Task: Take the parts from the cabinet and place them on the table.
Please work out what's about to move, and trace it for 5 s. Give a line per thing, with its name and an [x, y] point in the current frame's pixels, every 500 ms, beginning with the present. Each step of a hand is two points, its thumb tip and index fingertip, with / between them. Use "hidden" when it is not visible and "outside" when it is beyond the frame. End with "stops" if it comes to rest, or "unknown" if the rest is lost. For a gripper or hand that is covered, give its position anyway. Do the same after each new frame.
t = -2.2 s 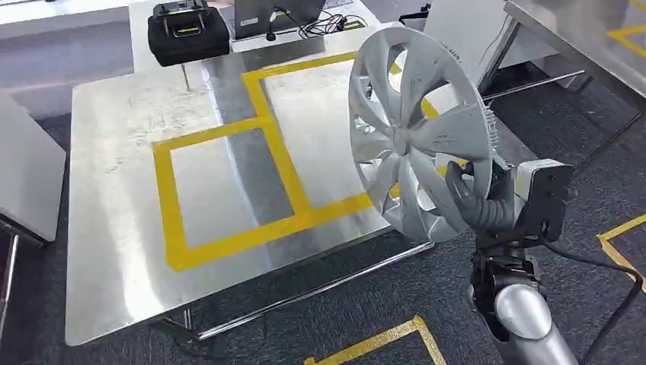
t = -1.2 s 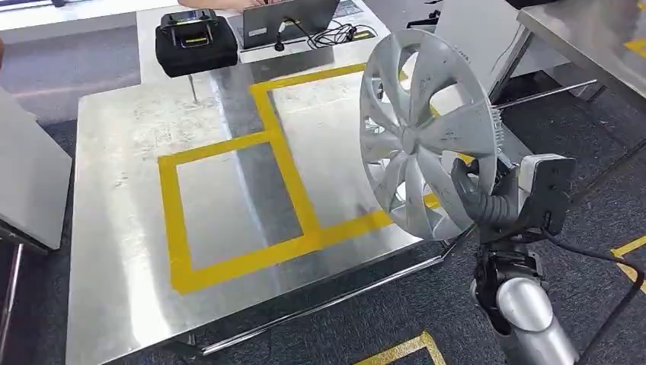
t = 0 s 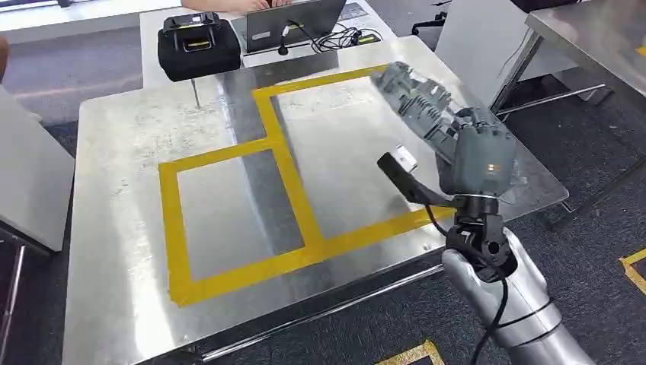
grey plastic hubcap: [444, 127] [361, 168] [326, 182] [336, 184] [371, 175] [364, 186] [366, 186] [367, 187] [366, 189] [365, 190] [338, 188]
right robot hand: [441, 141]/[456, 119] [358, 186]/[356, 166] [319, 215]/[316, 202] [325, 217]/[322, 207] [352, 208]/[350, 197] [332, 209]/[334, 184] [437, 217]/[447, 192] [542, 225]/[560, 201] outside outside outside

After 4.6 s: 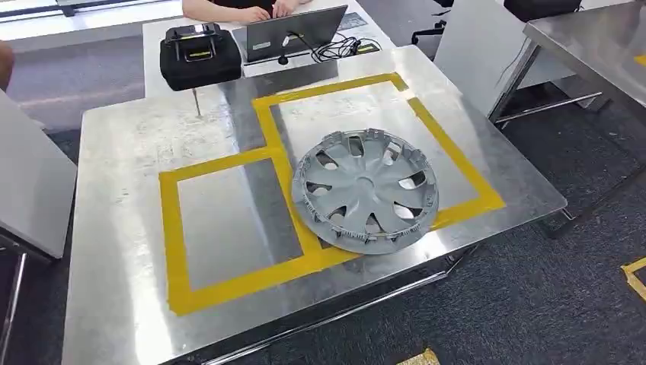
grey plastic hubcap: [365, 191] [331, 188] [319, 187] [304, 186] [317, 182] [293, 172] [300, 159] [297, 146] [276, 138] [227, 144] [170, 160]

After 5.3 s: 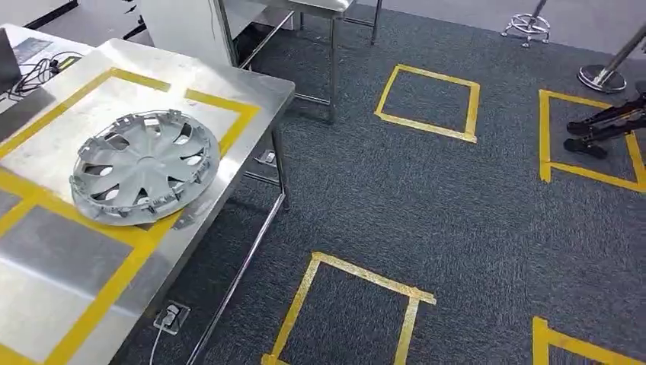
grey plastic hubcap: [145, 167] [76, 205] [41, 247] [14, 290] hidden hidden hidden hidden hidden hidden hidden

